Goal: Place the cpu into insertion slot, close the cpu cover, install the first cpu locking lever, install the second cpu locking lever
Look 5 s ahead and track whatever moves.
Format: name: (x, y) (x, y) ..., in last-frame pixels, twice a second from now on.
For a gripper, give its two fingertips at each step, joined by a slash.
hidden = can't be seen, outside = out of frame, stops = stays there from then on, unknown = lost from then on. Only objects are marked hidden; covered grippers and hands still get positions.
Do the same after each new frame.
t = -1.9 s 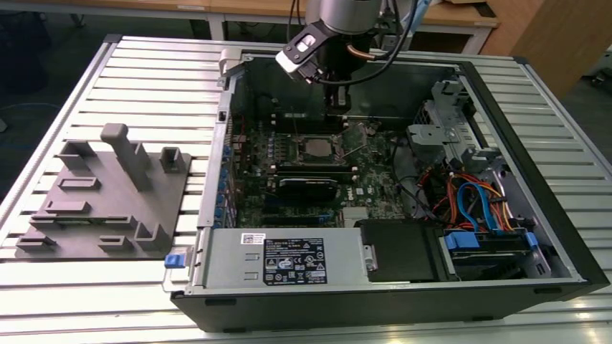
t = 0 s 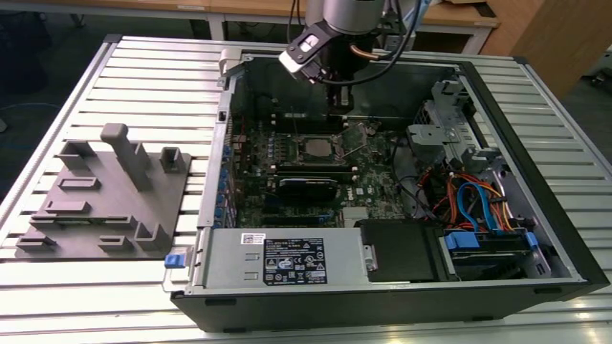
gripper: (329, 137)/(329, 137) (331, 137)/(331, 137) (332, 137)/(332, 137) (333, 137)/(333, 137) (334, 138)/(334, 138) (337, 139)/(337, 139) (340, 139)/(340, 139) (343, 139)/(343, 139) stops

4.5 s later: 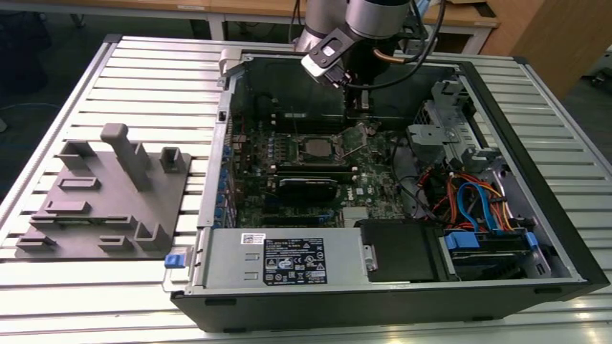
gripper: (345, 139)/(345, 139) (347, 139)/(346, 139) (348, 139)/(348, 139) (352, 140)/(352, 140) (355, 140)/(355, 140) (358, 141)/(358, 141) (361, 141)/(361, 141) (363, 142)/(363, 142) (365, 142)/(365, 142) (367, 143)/(367, 143) (372, 144)/(372, 143)

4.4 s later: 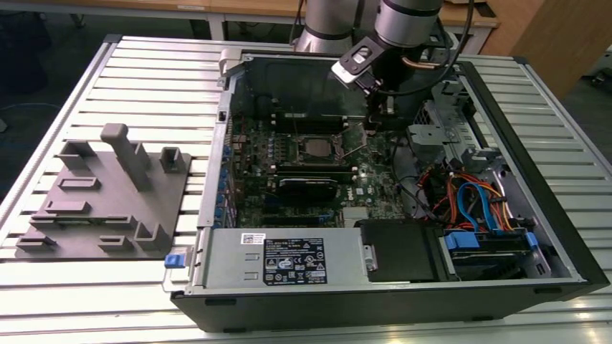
metal cpu cover: (353, 140) (353, 140) (353, 140) (353, 140) (352, 140) (351, 139) (350, 139) (347, 136) (345, 135) stops
gripper: (367, 143)/(367, 142) (370, 143)/(370, 143) (372, 145)/(372, 145) (371, 147)/(371, 147) (367, 147)/(367, 147) (366, 147)/(366, 147) (365, 147)/(365, 147) (360, 147)/(359, 147) (357, 147)/(357, 147) stops

